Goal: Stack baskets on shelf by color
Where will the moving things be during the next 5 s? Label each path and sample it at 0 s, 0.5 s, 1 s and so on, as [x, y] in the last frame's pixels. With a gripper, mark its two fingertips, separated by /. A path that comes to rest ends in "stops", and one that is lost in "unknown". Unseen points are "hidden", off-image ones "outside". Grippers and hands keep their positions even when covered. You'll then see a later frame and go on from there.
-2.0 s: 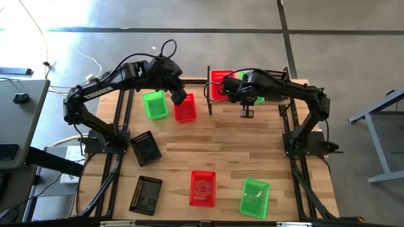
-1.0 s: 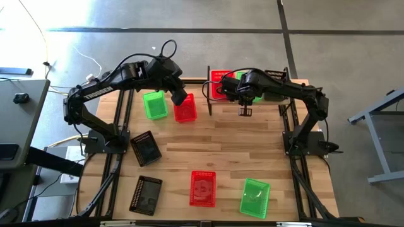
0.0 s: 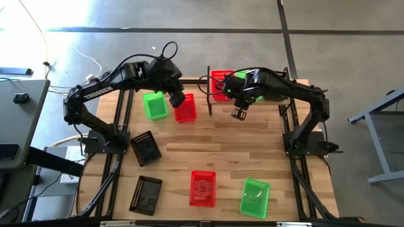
red plastic basket: [185, 108] [185, 108] [185, 108] [185, 108] [185, 108] [185, 108] [185, 108] [184, 109] [180, 110] [176, 97] [185, 72]
robot's left gripper: [182, 86]/[183, 89] [181, 90]/[182, 92] [175, 102]/[175, 105] [174, 113]/[174, 119] [182, 118]/[182, 123] [183, 118]/[183, 123] [183, 119]/[183, 124] [183, 122]/[183, 122] [178, 123]/[178, 123] [175, 112]/[175, 112] [180, 87]/[180, 87]
robot's right gripper: [239, 104]/[240, 102] [233, 110]/[235, 107] [232, 114]/[234, 111] [232, 109]/[234, 106] [238, 94]/[240, 91] [242, 88]/[245, 85] [242, 88]/[244, 86] [242, 89]/[244, 86] [242, 89]/[244, 87] [243, 86]/[245, 84] [245, 81]/[248, 79]

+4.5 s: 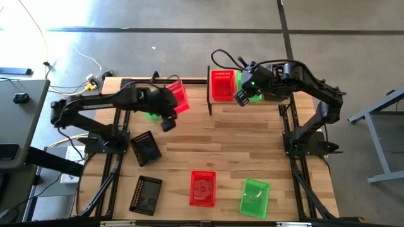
red plastic basket: [176, 97] [185, 72] [194, 47] [209, 61] [221, 74] [221, 76] [221, 77] [222, 80] [224, 83] stops
robot's left gripper: [175, 112]/[175, 112] [180, 87]/[180, 87] [196, 67]/[196, 67] [213, 79]/[213, 79] [218, 92]/[218, 92] [219, 93]/[219, 93] [217, 92]/[217, 92] [217, 93]/[217, 93] [217, 91]/[217, 93] [216, 88]/[217, 93] [206, 87]/[207, 92]
robot's right gripper: [243, 86]/[245, 84] [245, 81]/[248, 79] [256, 63]/[259, 62] [258, 61]/[261, 60] [257, 62]/[261, 60] [257, 62]/[260, 60] [257, 62]/[260, 60] [257, 62]/[260, 60] [257, 62]/[260, 60] [256, 63]/[260, 61] [248, 79]/[250, 77]

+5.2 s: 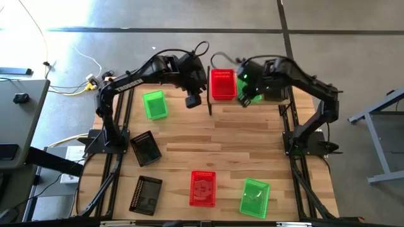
green plastic basket: [255, 197] [255, 197] [255, 197] [255, 197] [255, 197] [255, 197] [256, 198] [254, 187] [253, 184] stops
robot's left gripper: [201, 88]/[201, 92] [184, 103]/[184, 108] [166, 116]/[167, 120] [163, 121]/[163, 125] stops
robot's right gripper: [245, 92]/[247, 90] [242, 119]/[244, 117] [235, 138]/[236, 136] [240, 169]/[243, 164] [247, 202]/[248, 196] [249, 216]/[249, 210] [251, 222]/[252, 216] [250, 224]/[251, 218] [251, 204]/[252, 199] [255, 202]/[255, 196] [251, 202]/[251, 201]

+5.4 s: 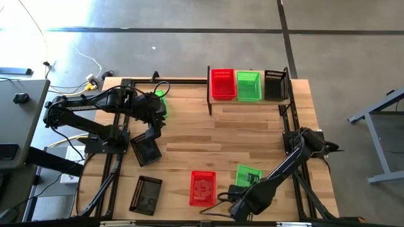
green plastic basket: [247, 182] [247, 147] [247, 112] [250, 90] [251, 76] [251, 80] [251, 78] [252, 80] [252, 84] stops
robot's left gripper: [165, 120]/[166, 124] [165, 120]/[166, 124] [165, 120]/[166, 124] [165, 116]/[166, 120] [164, 112]/[165, 116] [163, 109]/[165, 112] [163, 108]/[165, 112] [163, 108]/[165, 111] [163, 108]/[165, 111] [158, 115]/[160, 119] [150, 132]/[153, 134]
robot's right gripper: [244, 198]/[244, 198] [237, 171]/[237, 171] [244, 131]/[244, 131] [255, 97]/[255, 97] [251, 91]/[251, 91] [251, 93]/[251, 93] [252, 93]/[252, 93] [252, 93]/[252, 93] [251, 94]/[252, 89] [248, 95]/[249, 90] [240, 102]/[242, 97]

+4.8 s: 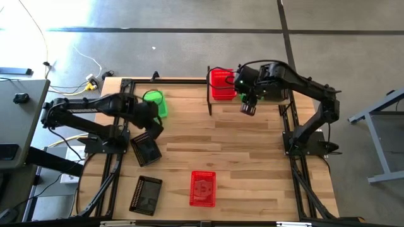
black plastic basket: [146, 148] [146, 148] [146, 148] [146, 148] [146, 148] [146, 148] [149, 150] [153, 151] [163, 136] [172, 120] [179, 115]
robot's left gripper: [153, 126]/[156, 128] [147, 140]/[150, 142] [140, 146]/[144, 147] [136, 154]/[141, 154] [131, 156]/[135, 156] [134, 156]/[139, 156] [138, 159]/[143, 159] [144, 160]/[144, 160] [154, 144]/[154, 144] [163, 128]/[163, 128] [168, 119]/[168, 119]
robot's right gripper: [244, 101]/[246, 95] [235, 108]/[237, 103] [235, 116]/[236, 110] [235, 117]/[235, 111] [235, 117]/[235, 111] [235, 117]/[235, 112] [235, 117]/[236, 112] [235, 118]/[235, 112] [225, 126]/[223, 120] [212, 122]/[210, 116] [201, 137]/[198, 131]

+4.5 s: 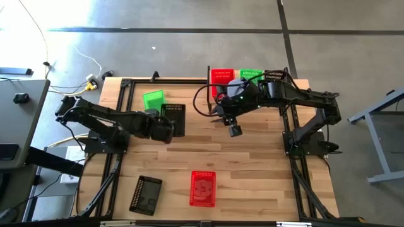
black plastic basket: [172, 120] [179, 115] [186, 110] [192, 105] [196, 105] [200, 105] [204, 111] [205, 116] [211, 109] [233, 92] [260, 81]
robot's left gripper: [163, 128]/[163, 128] [168, 119]/[168, 119] [175, 117]/[175, 117] [184, 114]/[184, 114] [188, 114]/[188, 114] [189, 114]/[190, 114] [188, 113]/[192, 114] [187, 111]/[192, 113] [182, 100]/[186, 103] [180, 97]/[184, 100] [180, 97]/[184, 100]
robot's right gripper: [212, 122]/[210, 116] [201, 137]/[198, 131] [194, 135]/[191, 130] [197, 128]/[195, 123] [202, 123]/[201, 119] [203, 124]/[203, 124] [210, 126]/[210, 126] [209, 135]/[209, 134] [215, 127]/[215, 127] [234, 112]/[234, 112] [264, 100]/[264, 100]

